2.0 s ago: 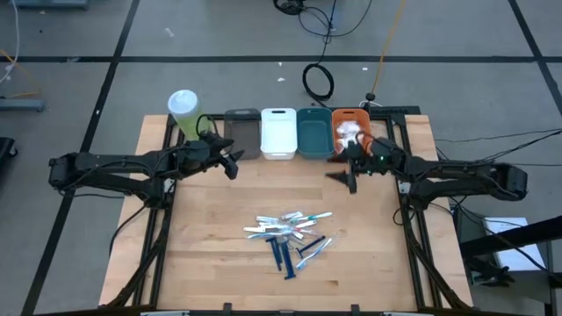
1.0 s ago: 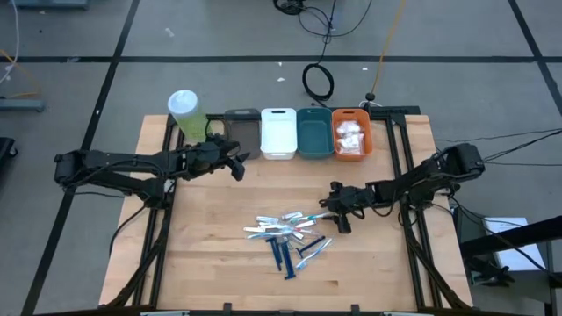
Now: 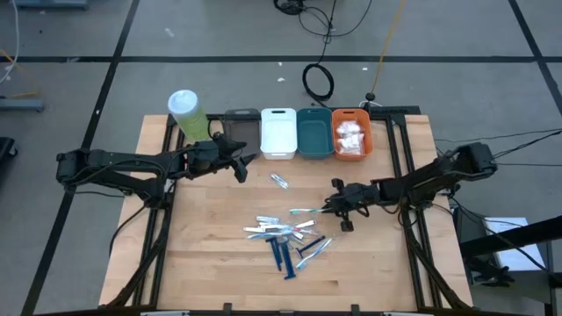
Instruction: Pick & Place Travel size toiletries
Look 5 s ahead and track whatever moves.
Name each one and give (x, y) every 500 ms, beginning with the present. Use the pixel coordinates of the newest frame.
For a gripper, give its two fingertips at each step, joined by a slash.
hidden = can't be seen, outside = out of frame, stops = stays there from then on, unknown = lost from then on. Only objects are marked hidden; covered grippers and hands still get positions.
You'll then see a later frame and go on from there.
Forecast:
green and white toothbrush: (309, 210) (309, 193) (311, 169) (316, 170) (315, 170) (314, 166) (313, 162) (309, 142) (299, 127) (263, 128) (236, 128)
robot's left gripper: (249, 143)/(257, 154) (249, 143)/(257, 154) (271, 149)/(275, 162) (298, 161)/(301, 177) (318, 164)/(319, 181) (318, 167)/(318, 172) (316, 160)/(316, 161) (306, 138)/(307, 138) (308, 129)/(308, 129) (259, 122)/(259, 122) (239, 128)/(239, 128)
robot's right gripper: (320, 212)/(320, 211) (319, 191)/(319, 190) (319, 173)/(319, 172) (321, 174)/(322, 173) (321, 175)/(321, 173) (321, 176)/(321, 175) (320, 171)/(322, 166) (326, 169)/(330, 157) stops

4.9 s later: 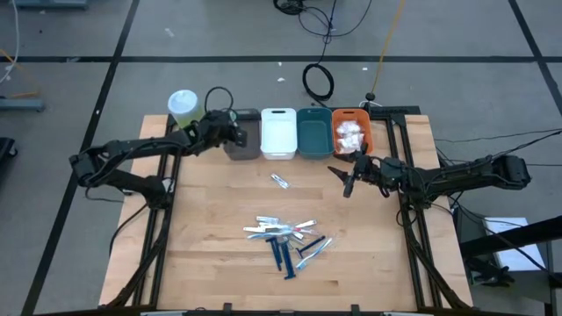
green and white toothbrush: (234, 126) (242, 132) (245, 138) stops
blue and white toothbrush: (314, 253) (314, 253) (314, 253) (314, 253) (314, 253) (314, 252) (310, 245) (310, 219) (309, 192) (308, 181) (306, 181)
robot's left gripper: (239, 128)/(239, 128) (237, 128)/(241, 129) (247, 139)/(251, 143) (258, 153)/(261, 160) (258, 148)/(262, 154) (258, 148)/(262, 154) (258, 148)/(262, 154) (258, 148)/(262, 153) (274, 148)/(276, 156) (293, 173)/(293, 184) (311, 173)/(311, 186)
robot's right gripper: (328, 165)/(332, 155) (328, 165)/(332, 155) (328, 166)/(332, 155) (330, 205)/(329, 194) (333, 241)/(330, 230) (329, 252)/(325, 242) (329, 247)/(328, 245) (332, 243)/(331, 242) (325, 189)/(325, 188) (315, 185)/(315, 184) (314, 186)/(314, 185)

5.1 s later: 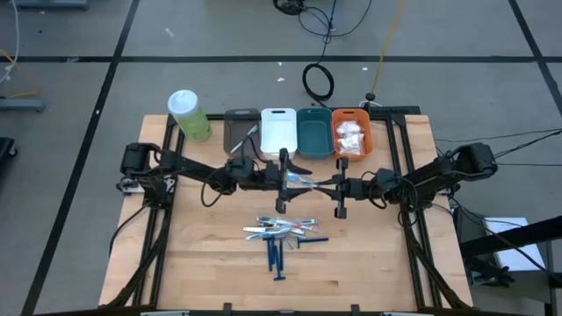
blue and white toothbrush: (306, 181) (305, 181) (274, 153) (247, 131) (229, 122) (234, 127) (239, 134) stops
robot's left gripper: (313, 173)/(313, 189) (313, 183)/(313, 185) (285, 152)/(285, 152) (248, 131)/(249, 131) (234, 129)/(235, 130) (234, 131)/(240, 133) (237, 129)/(247, 136) (246, 119)/(256, 127) (252, 122)/(261, 130) (255, 127)/(263, 136) (256, 128)/(264, 137)
robot's right gripper: (314, 186)/(314, 185) (314, 187)/(314, 185) (313, 185)/(314, 176) (321, 178)/(325, 166) (322, 178)/(325, 167) (322, 178)/(325, 167) (322, 178)/(325, 167) (315, 212)/(315, 200) (315, 235)/(314, 225) (315, 234)/(315, 226) (314, 228)/(313, 226)

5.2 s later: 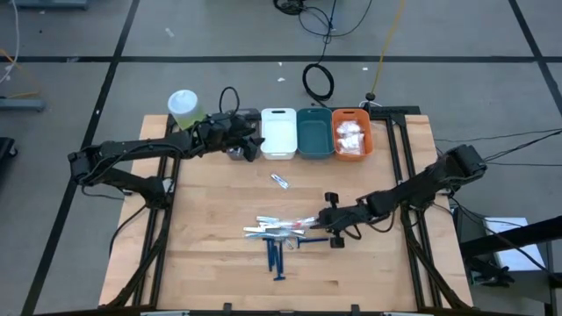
red and white toothbrush: (297, 223) (308, 181) (315, 164) (315, 167) (315, 169) (312, 164) (298, 147) (275, 143) (251, 140) (238, 138) (234, 138)
robot's left gripper: (257, 130)/(265, 139) (262, 127)/(269, 138) (290, 150)/(292, 164) (313, 162)/(313, 178) (318, 162)/(319, 175) (318, 165)/(318, 167) (295, 141)/(295, 141) (249, 124)/(249, 125) (244, 125)/(250, 128) (227, 123)/(242, 131) (234, 113)/(246, 122)
robot's right gripper: (315, 226)/(315, 224) (325, 188)/(326, 186) (327, 177)/(327, 175) (326, 181)/(326, 178) (326, 181)/(326, 179) (325, 181)/(326, 178) (324, 189)/(326, 176) stops

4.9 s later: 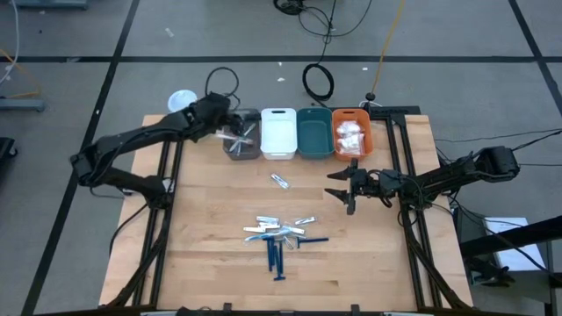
blue and white toothbrush: (267, 235) (267, 235) (267, 235) (267, 235) (268, 233) (270, 230) (267, 201) (253, 150) (237, 120) (236, 124) (254, 133)
blue disposable razor: (273, 248) (273, 248) (273, 248) (273, 248) (272, 248) (270, 246) (269, 237) stops
robot's left gripper: (226, 109)/(241, 117) (260, 172)/(263, 186) (267, 222)/(265, 238) (269, 231)/(268, 245) (269, 234)/(269, 240) (270, 232)/(270, 233) (269, 209)/(269, 209) (253, 144)/(253, 144) (237, 124)/(238, 124) (234, 124)/(240, 125) (238, 122)/(248, 126)

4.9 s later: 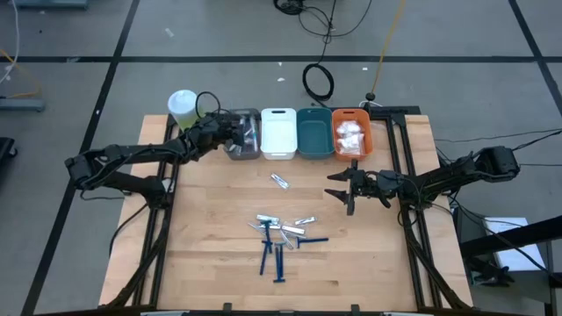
small toothpaste tube: (279, 181) (279, 181) (279, 181) (279, 181) (280, 185) (287, 186) (302, 179) (311, 174) stops
robot's left gripper: (234, 122)/(245, 125) (252, 134)/(259, 141) (258, 140)/(264, 151) (261, 146)/(265, 158) (261, 147)/(266, 159) (261, 152)/(266, 164) (274, 158)/(276, 174) (298, 163)/(301, 179) (308, 164)/(310, 180) (307, 166)/(309, 178) (310, 176)/(310, 177)
robot's right gripper: (324, 189)/(326, 178) (318, 201)/(319, 189) (289, 195)/(293, 184) (280, 188)/(283, 178) (285, 189)/(286, 187) (289, 188)/(289, 187) (315, 171)/(315, 170) (313, 177)/(313, 177) stops

